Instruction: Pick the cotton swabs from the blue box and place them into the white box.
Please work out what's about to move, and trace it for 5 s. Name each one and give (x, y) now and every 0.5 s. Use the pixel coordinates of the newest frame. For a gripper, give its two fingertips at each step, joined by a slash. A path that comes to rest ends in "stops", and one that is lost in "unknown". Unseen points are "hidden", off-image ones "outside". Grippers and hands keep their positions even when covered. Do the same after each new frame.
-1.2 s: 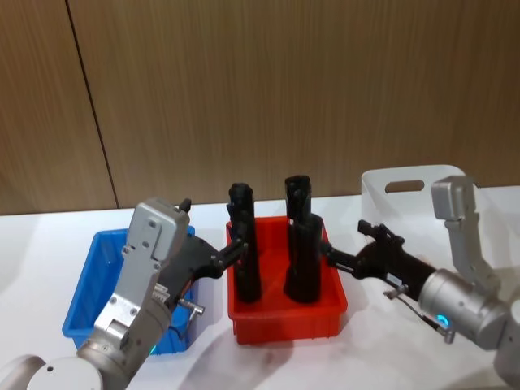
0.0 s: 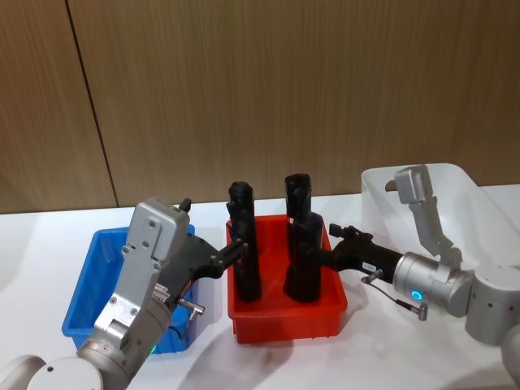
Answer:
black bag roll: (304, 259) (304, 259) (304, 259) (302, 259) (302, 241) (312, 197) (340, 159) (384, 141) (422, 156) (435, 192) (432, 238)
robot's right gripper: (299, 244)/(329, 227) (289, 242)/(318, 225) (286, 239)/(312, 224) (291, 232)/(305, 223) (292, 213)/(304, 206) (305, 169)/(317, 162) (331, 130)/(344, 122) (371, 112)/(386, 104) (412, 126)/(428, 119) (429, 152)/(445, 146) (424, 163)/(458, 153)

